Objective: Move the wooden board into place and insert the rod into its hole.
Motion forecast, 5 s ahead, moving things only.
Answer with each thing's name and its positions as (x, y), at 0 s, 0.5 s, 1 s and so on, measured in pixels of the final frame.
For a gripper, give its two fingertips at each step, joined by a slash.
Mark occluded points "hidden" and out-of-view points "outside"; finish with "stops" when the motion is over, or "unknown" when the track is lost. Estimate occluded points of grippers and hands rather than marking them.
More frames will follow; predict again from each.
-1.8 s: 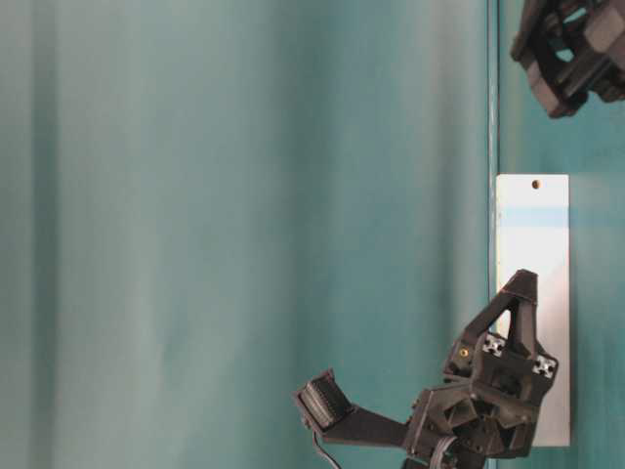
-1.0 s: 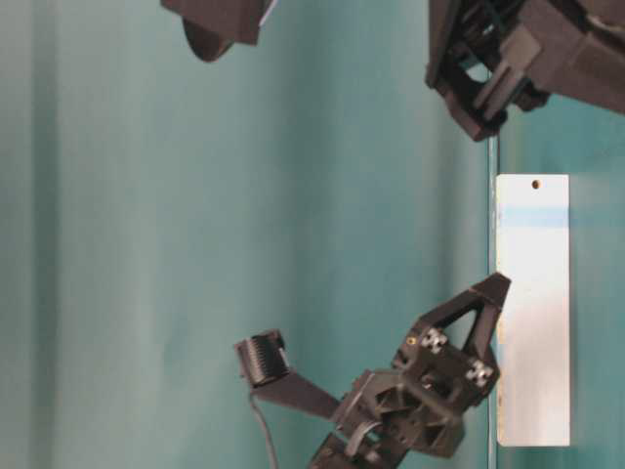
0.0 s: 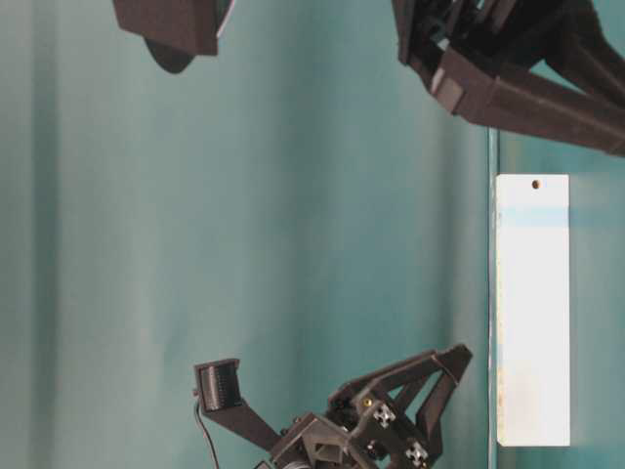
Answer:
white wooden board with blue tape: (533, 310) (533, 310) (533, 310) (533, 310) (538, 300) (558, 249) (577, 199) (597, 138) (613, 54) (619, 13) hidden
left gripper: (467, 351)/(435, 352) (518, 345)/(470, 345) (562, 341)/(502, 341) (578, 343)/(518, 345) (570, 331)/(524, 336) (590, 279)/(551, 286) (609, 228)/(579, 235) (623, 150)/(615, 159) (623, 44)/(623, 57) (623, 5)/(623, 15) (623, 0)/(623, 5)
right gripper: (623, 161)/(623, 151) (623, 160)/(623, 150) (623, 167)/(623, 157) (561, 211)/(555, 213) (307, 274)/(278, 322) (290, 284)/(262, 331) (272, 293)/(247, 340) (255, 302)/(232, 348) (234, 312)/(212, 358) (234, 317)/(212, 360) (234, 318)/(213, 361)

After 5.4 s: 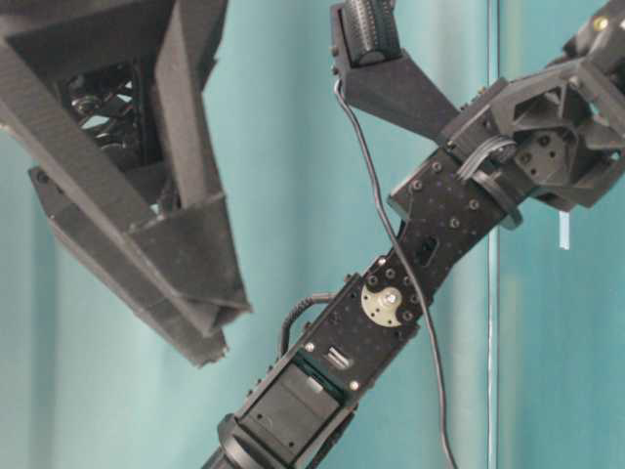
left gripper: (623, 0)/(623, 0) (623, 1)/(623, 1) (623, 54)/(623, 54) (623, 108)/(623, 108) (623, 162)/(623, 161) (623, 195)/(623, 169) (623, 200)/(623, 166) stops
right gripper: (234, 318)/(213, 361) (236, 317)/(215, 360) (366, 276)/(352, 349) (496, 236)/(489, 338) (623, 196)/(623, 328) (623, 234)/(623, 342) outside outside outside outside outside

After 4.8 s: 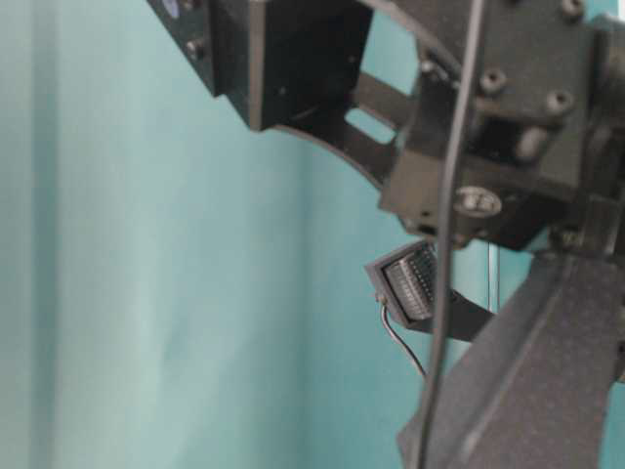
white wooden board with blue tape: (622, 39) (622, 39) (622, 39) (622, 53) (622, 69) (621, 78) stops
short wooden rod: hidden hidden hidden hidden hidden (400, 72) (472, 84) (544, 96) (573, 97) (593, 95) (607, 93)
left gripper: (623, 200)/(623, 166) (623, 200)/(623, 166) (623, 200)/(623, 166) (623, 190)/(623, 159) (623, 178)/(623, 151) (623, 164)/(623, 144) (623, 149)/(623, 138) (623, 134)/(623, 133) stops
right gripper: outside outside outside outside outside (386, 89)/(372, 99) (459, 96)/(444, 105) (532, 103)/(516, 110) (560, 105)/(545, 112) (581, 106)/(565, 114) (596, 108)/(580, 115)

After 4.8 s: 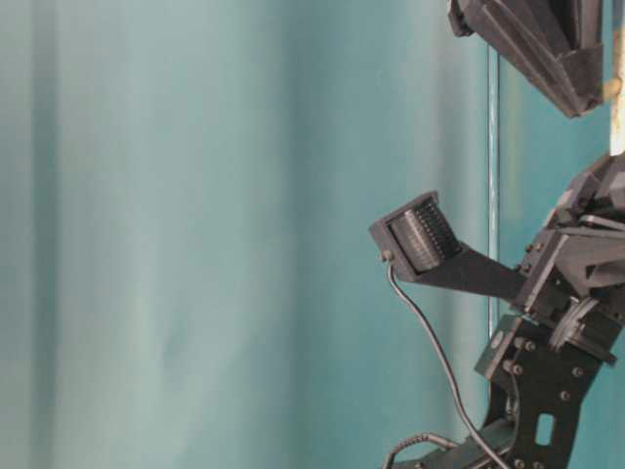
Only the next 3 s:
white wooden board with blue tape: (618, 78) (618, 78) (618, 68) (618, 64) stops
short wooden rod: (603, 95) (612, 92) (611, 67) (614, 59) (614, 56) (613, 53) (611, 51)
left gripper: (623, 132)/(623, 132) (623, 132)/(623, 132) (623, 123)/(623, 123) stops
right gripper: (592, 107)/(576, 114) (601, 109)/(585, 116) (606, 72)/(589, 79) (613, 58)/(599, 66) (610, 54)/(595, 63) (552, 60)/(523, 81) (506, 65)/(466, 95)

